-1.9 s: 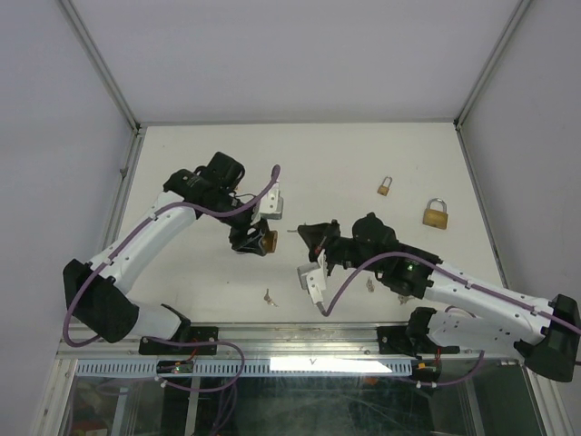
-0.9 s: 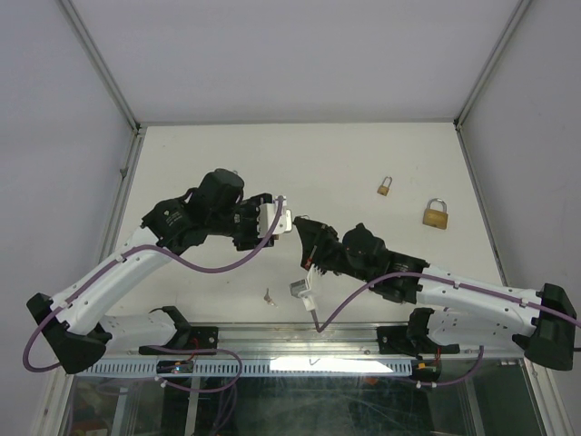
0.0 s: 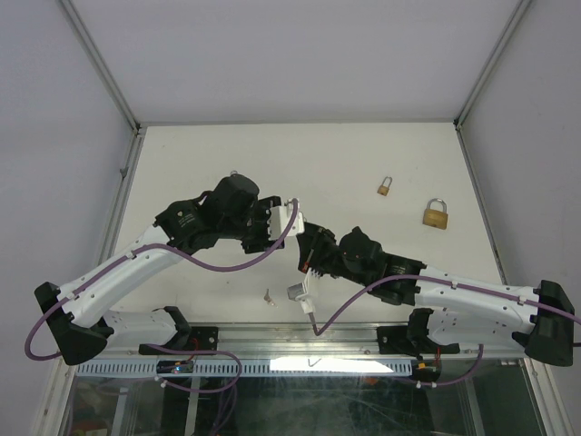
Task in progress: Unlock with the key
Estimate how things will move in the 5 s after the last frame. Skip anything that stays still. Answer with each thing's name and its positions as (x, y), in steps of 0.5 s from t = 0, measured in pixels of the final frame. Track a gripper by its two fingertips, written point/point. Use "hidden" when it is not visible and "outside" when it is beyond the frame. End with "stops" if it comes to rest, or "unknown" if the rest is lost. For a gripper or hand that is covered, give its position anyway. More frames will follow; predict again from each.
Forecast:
silver keys on a ring: hidden hidden (304, 221) hidden hidden hidden hidden hidden hidden (299, 233) hidden
robot's left gripper: (273, 220)/(275, 242) (273, 219)/(276, 240) (274, 218)/(276, 240) (275, 220)/(277, 241) (275, 221)/(277, 242) (277, 223)/(280, 244) (276, 225)/(277, 246) (274, 232)/(276, 252) (274, 233)/(276, 253) (272, 233)/(275, 253) (277, 219)/(279, 240)
robot's right gripper: (292, 222)/(292, 222) (294, 223)/(293, 223) (295, 222)/(294, 222) (294, 223)/(294, 223) (295, 226)/(294, 226) (295, 227)/(295, 227) (292, 230)/(292, 230) (290, 236)/(290, 236) (289, 238)/(289, 237) (288, 238)/(288, 238) (293, 232)/(293, 232)

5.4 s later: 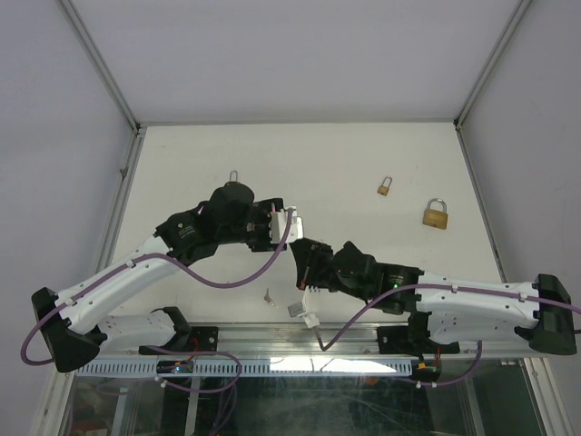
large long-shackle brass padlock: hidden (260, 241) (236, 263) (232, 266) stops
silver keys on a ring: hidden (301, 223) (308, 226) (306, 220) (294, 211) (292, 209) (292, 208) (288, 209) (283, 217) (285, 234) (287, 241)
robot's left gripper: (281, 215)/(283, 236) (265, 228)/(267, 247) (244, 261)/(243, 277) (259, 222)/(261, 253) (275, 203)/(275, 218) (287, 211)/(286, 216) (287, 211)/(287, 212) (285, 210)/(285, 211) (281, 220)/(281, 221) (280, 232)/(280, 232) (282, 233)/(282, 233)
robot's right gripper: (287, 237)/(287, 237) (300, 226)/(300, 225) (306, 228)/(306, 227) (304, 223)/(304, 223) (292, 212)/(292, 212) (285, 210)/(285, 210) (286, 209)/(286, 209) (290, 219)/(280, 207) (295, 213)/(313, 179) (295, 240)/(295, 216) (283, 244)/(283, 225)

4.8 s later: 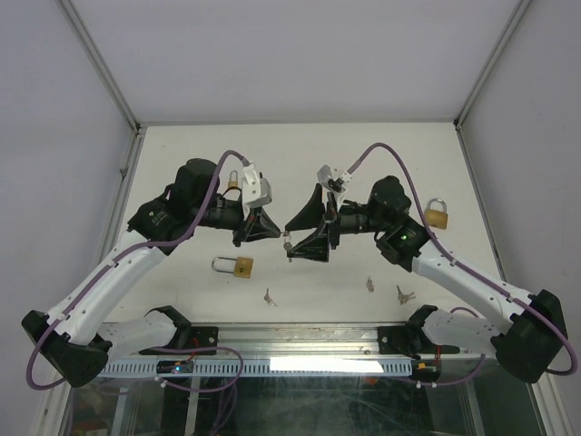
large long-shackle brass padlock: (232, 266) (232, 266) (232, 266) (232, 266) (232, 266) (232, 266) (232, 266) (232, 266) hidden (270, 223) (270, 223)
silver keys on a ring: (287, 242) (288, 241) (290, 243) (294, 244) (300, 244) (307, 244) (311, 248) (312, 249) (311, 239) (301, 242) (298, 243)
robot's left gripper: (281, 233)/(281, 234) (283, 233)/(284, 234) (283, 234)/(283, 235) (284, 236)/(284, 237) (263, 211)/(269, 246) (247, 243)/(240, 273) (249, 254)/(244, 283) (248, 260)/(245, 277) (251, 242)/(251, 256) (276, 211)/(277, 229) (282, 219)/(281, 236)
robot's right gripper: (286, 251)/(285, 227) (281, 241)/(281, 229) (282, 239)/(282, 233) (284, 240)/(284, 240) (296, 234)/(296, 234) (306, 242)/(306, 242) (309, 248)/(309, 247) (310, 247)/(310, 247) (310, 242)/(310, 242) (299, 239)/(299, 238) (297, 236)/(297, 235)

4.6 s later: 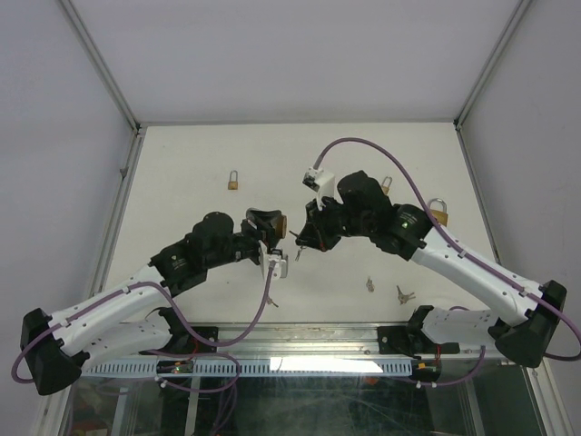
silver keys on a ring: (298, 243) (297, 243) (297, 242) (297, 241) (297, 240) (297, 240) (297, 240) (299, 240) (294, 236) (304, 239) (318, 247)
robot's left gripper: (280, 216)/(280, 234) (283, 220)/(282, 237) (283, 218)/(283, 234) (284, 218)/(283, 235) (284, 219)/(283, 235) (286, 221)/(283, 236) (286, 220)/(284, 234) (286, 220)/(284, 233) (285, 216)/(283, 229) (282, 215)/(281, 232) (256, 258)/(254, 274)
robot's right gripper: (298, 240)/(298, 240) (296, 235)/(296, 235) (295, 241)/(295, 241) (294, 239)/(295, 239) (295, 239)/(295, 239) (295, 241)/(295, 241) (295, 240)/(295, 239) (295, 239)/(295, 238) (292, 234)/(292, 234) (301, 235)/(301, 235) (316, 243)/(316, 243)

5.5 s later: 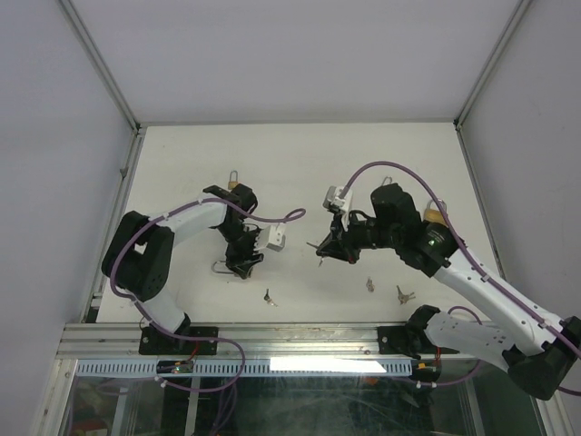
large long-shackle brass padlock: (232, 268) (233, 264) hidden hidden (233, 298) (232, 299) (230, 302) (226, 305) (222, 293) (223, 289) hidden
robot's left gripper: (248, 264)/(246, 277) (240, 242)/(234, 271) (225, 263)/(221, 276) (226, 270)/(225, 271) (243, 271)/(243, 272) (247, 250)/(250, 263) (246, 290)/(239, 321) (250, 286)/(244, 315) (243, 261)/(240, 291) (244, 244)/(238, 268) (230, 304)/(226, 313)

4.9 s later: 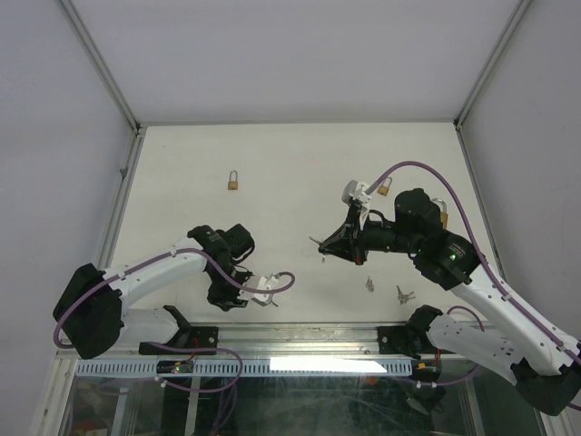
large long-shackle brass padlock: hidden hidden hidden hidden hidden (232, 249) (251, 253) (252, 251) (252, 251) hidden hidden
robot's left gripper: (231, 302)/(227, 311) (229, 306)/(228, 318) (226, 282)/(227, 299) (224, 266)/(225, 278) (234, 263)/(234, 264) (252, 261)/(252, 261) (252, 250)/(252, 251) (247, 244)/(248, 245) (240, 237)/(254, 258) (248, 247)/(260, 263) (254, 251)/(256, 254)

